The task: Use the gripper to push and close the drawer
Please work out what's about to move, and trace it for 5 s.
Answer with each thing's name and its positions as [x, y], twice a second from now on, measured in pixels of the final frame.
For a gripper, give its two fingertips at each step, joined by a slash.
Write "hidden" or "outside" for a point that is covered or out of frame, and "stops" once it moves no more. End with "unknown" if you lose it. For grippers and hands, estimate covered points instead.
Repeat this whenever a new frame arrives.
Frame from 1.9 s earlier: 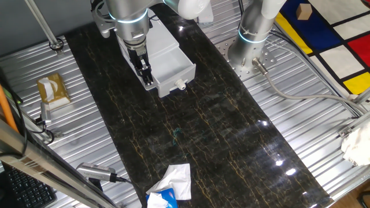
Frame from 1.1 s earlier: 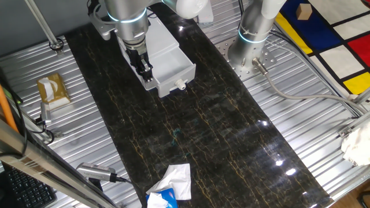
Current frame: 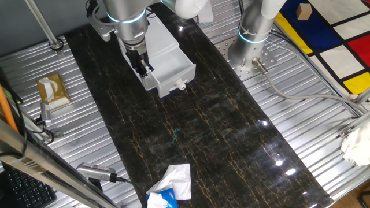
gripper: [143, 77]/[143, 77] [142, 79]/[142, 79] [136, 89]/[136, 89] [134, 96]/[134, 96] stops

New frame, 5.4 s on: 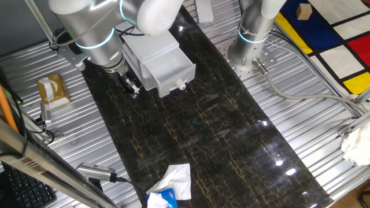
gripper: [135, 96]/[135, 96] [151, 106]/[151, 106] [165, 117]/[165, 117] [165, 117]/[165, 117] [165, 116]/[165, 116] [165, 117]/[165, 117] [166, 116]/[166, 116] [166, 117]/[166, 117] [182, 114]/[182, 114] [184, 107]/[184, 107] [182, 104]/[182, 104]

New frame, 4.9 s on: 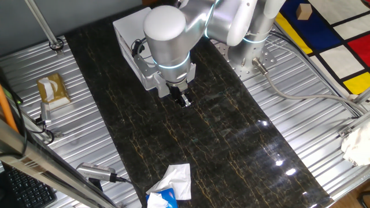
gray drawer with white knob: [166, 65] [166, 65] [166, 65] [166, 65] [164, 63] [161, 59] [158, 56] [156, 53] [154, 51] stops
gripper: [182, 105]/[182, 105] [181, 103]/[181, 103] [178, 102]/[178, 102] [176, 97]/[176, 97] [174, 92]/[174, 92] [171, 88]/[171, 88] [168, 83]/[168, 83] [166, 80]/[166, 80] [165, 78]/[165, 78] [165, 77]/[165, 77] [163, 74]/[163, 74]

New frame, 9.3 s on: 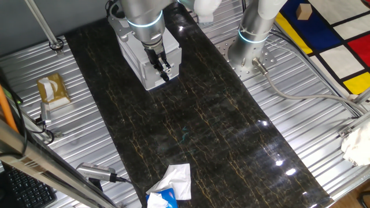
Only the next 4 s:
gripper: [161, 71]/[161, 71] [160, 70]/[160, 70] [157, 70]/[157, 70] [158, 67]/[158, 67] [157, 65]/[157, 65] [156, 65]/[156, 65] [158, 71]/[158, 71] [163, 83]/[163, 83] [166, 83]/[166, 83]

